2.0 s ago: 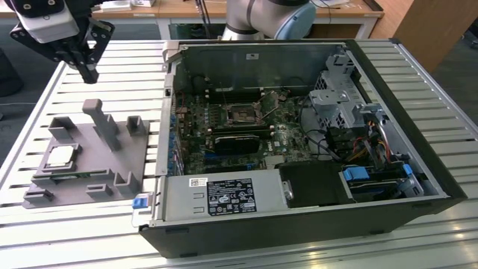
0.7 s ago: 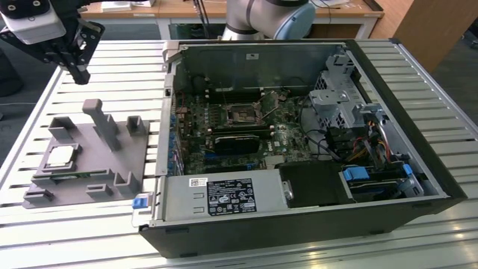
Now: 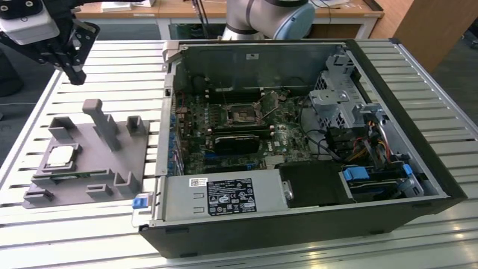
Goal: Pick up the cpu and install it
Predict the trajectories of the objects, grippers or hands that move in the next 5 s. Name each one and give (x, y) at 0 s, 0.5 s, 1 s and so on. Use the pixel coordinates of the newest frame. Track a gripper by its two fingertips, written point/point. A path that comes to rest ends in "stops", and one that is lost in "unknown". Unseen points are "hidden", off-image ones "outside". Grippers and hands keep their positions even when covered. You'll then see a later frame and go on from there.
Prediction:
gripper: (83, 93)/(83, 93) (80, 93)/(79, 93) (77, 94)/(76, 94) (74, 94)/(73, 94) (67, 95)/(67, 95) (62, 96)/(62, 96) (58, 96)/(57, 96) (54, 98)/(53, 98) (49, 99)/(49, 99) (44, 99)/(43, 100) (42, 100)/(41, 100)

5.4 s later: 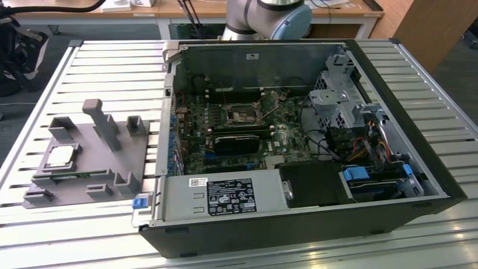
gripper: (38, 101)/(38, 101) (31, 103)/(31, 103) (27, 105)/(27, 105) (24, 106)/(23, 106) (23, 107)/(22, 107) (24, 109)/(24, 109) (27, 112)/(27, 112) (30, 114)/(29, 114) (31, 116)/(31, 116) (39, 118)/(27, 119) (46, 121)/(23, 122)

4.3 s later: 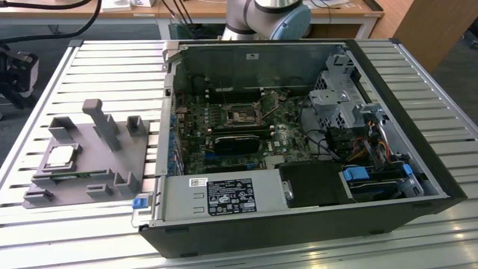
gripper: (35, 117)/(30, 117) (44, 120)/(24, 120) (49, 124)/(20, 125) (52, 128)/(19, 129) (57, 130)/(17, 132) (57, 133)/(18, 134) (59, 135)/(20, 137) (59, 136)/(20, 137) (60, 137)/(21, 138) stops

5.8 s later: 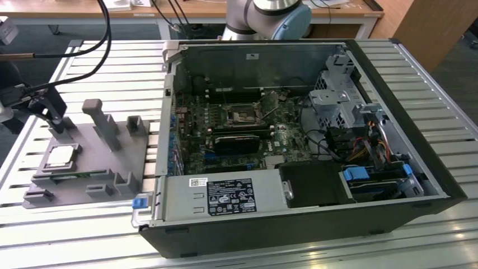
gripper: (63, 140)/(25, 141) (64, 141)/(26, 142) (64, 141)/(26, 142) (65, 142)/(27, 143) (65, 143)/(28, 144) (66, 143)/(29, 144) (67, 144)/(30, 145) (68, 145)/(31, 146) (68, 146)/(32, 147) stops

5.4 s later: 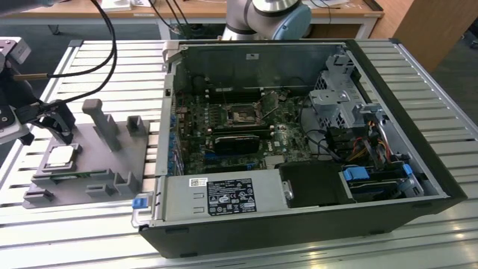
gripper: (71, 150)/(35, 152) (72, 151)/(36, 153) (72, 152)/(36, 154) (73, 153)/(37, 154) (74, 154)/(38, 155) (73, 155)/(38, 157) (74, 157)/(39, 158) (76, 160)/(41, 161) (77, 162)/(43, 163) stops

